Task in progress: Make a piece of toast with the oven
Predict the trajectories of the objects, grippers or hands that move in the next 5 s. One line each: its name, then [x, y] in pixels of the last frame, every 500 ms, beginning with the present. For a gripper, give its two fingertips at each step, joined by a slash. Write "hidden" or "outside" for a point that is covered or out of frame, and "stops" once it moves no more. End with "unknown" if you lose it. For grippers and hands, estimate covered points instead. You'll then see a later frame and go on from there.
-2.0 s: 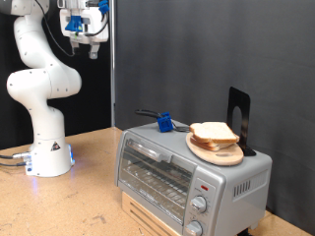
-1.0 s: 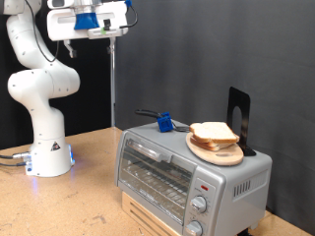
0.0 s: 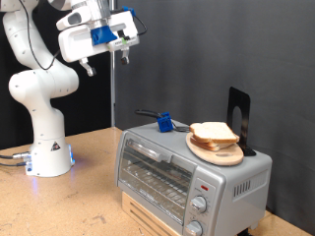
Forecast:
glass oven door with grey handle: [153, 179] [153, 179] [153, 179] [153, 179] [153, 179] [150, 182] [144, 186] [138, 191] [131, 201] [124, 213] [119, 222]
gripper: [95, 74]/[123, 65] [103, 91]/[130, 79] [110, 118]/[138, 107] [115, 120]/[140, 104] [114, 133]/[139, 119] [112, 154]/[138, 141] [96, 159]/[124, 147] [73, 170]/[105, 161] [59, 189]/[92, 183] [47, 211]/[82, 207] [45, 232]/[79, 229]

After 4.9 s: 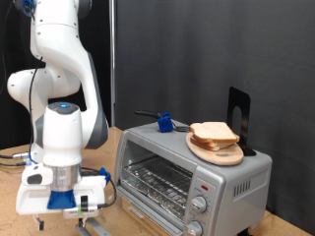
gripper: [44, 228]/[79, 225] [57, 234]/[91, 229] [55, 222]/[89, 214] [63, 209]/[95, 197] [88, 174]/[113, 151] [87, 144]/[110, 121] [107, 127]/[124, 104] [117, 110]/[130, 94] [141, 91]/[143, 79] [156, 70]/[156, 65] [155, 71]/[156, 65]

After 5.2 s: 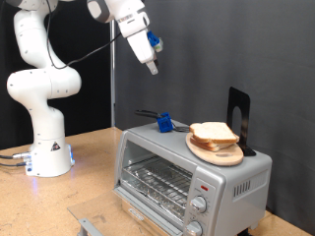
gripper: [155, 72]/[156, 66] [156, 88]/[157, 82] [159, 103]/[159, 96] [165, 116]/[164, 107] [166, 119]/[165, 111] [164, 120]/[163, 113] [163, 121]/[163, 114] [164, 125]/[164, 117] [166, 126]/[166, 117] [166, 126]/[166, 120] [167, 125]/[167, 120]

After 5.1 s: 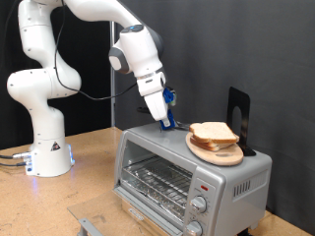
spatula with blue grip block: [170, 120] [168, 109] [166, 98] [142, 98] [122, 100] [111, 105] [118, 111] [131, 121] [141, 128] [145, 128] [148, 127]
gripper: [168, 124]/[168, 119] [166, 106]/[166, 100] [161, 103]/[163, 97] [137, 101]/[141, 95] [107, 106]/[114, 99] [99, 108]/[105, 101] [105, 113]/[114, 105] [121, 130]/[128, 122] [134, 133]/[140, 125] [140, 134]/[146, 125] [139, 132]/[144, 123]

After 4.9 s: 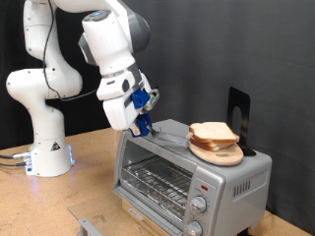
spatula with blue grip block: [148, 128] [150, 125] [152, 123] [154, 121] [158, 120] [161, 120] [166, 121] [172, 122] [179, 124] [186, 124] [191, 125]
slice of white bread: [213, 132] [213, 132] [214, 133] [216, 133] [219, 133] [222, 133] [225, 131] [225, 129] [221, 132] stops
gripper: [139, 132]/[144, 124] [139, 130]/[145, 121] [142, 127]/[147, 119] [144, 125]/[149, 117] [147, 123]/[152, 116] [151, 124]/[156, 116] [156, 125]/[161, 117] [162, 126]/[167, 118] [169, 127]/[173, 120] [176, 129]/[180, 121] [180, 130]/[184, 122]

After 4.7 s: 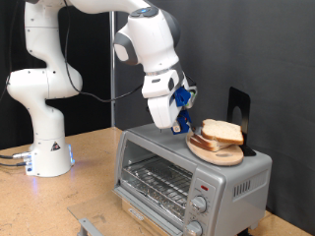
spatula with blue grip block: [188, 125] [192, 126] [192, 123] [186, 117] [174, 114] [151, 111] [130, 111] [102, 123] [75, 149] [80, 162] [86, 173]
slice of white bread: [222, 132] [223, 132] [223, 130] [218, 122] [205, 117] [181, 114] [161, 114] [132, 127] [105, 157] [109, 172] [114, 185]
gripper: [178, 129]/[182, 121] [182, 130]/[185, 122] [183, 129]/[186, 121] [176, 122]/[180, 115] [169, 119]/[172, 112] [141, 116]/[145, 108] [117, 115]/[123, 108] [91, 129]/[99, 121] [62, 153]/[73, 145] [63, 163]/[73, 155] [75, 177]/[84, 169]

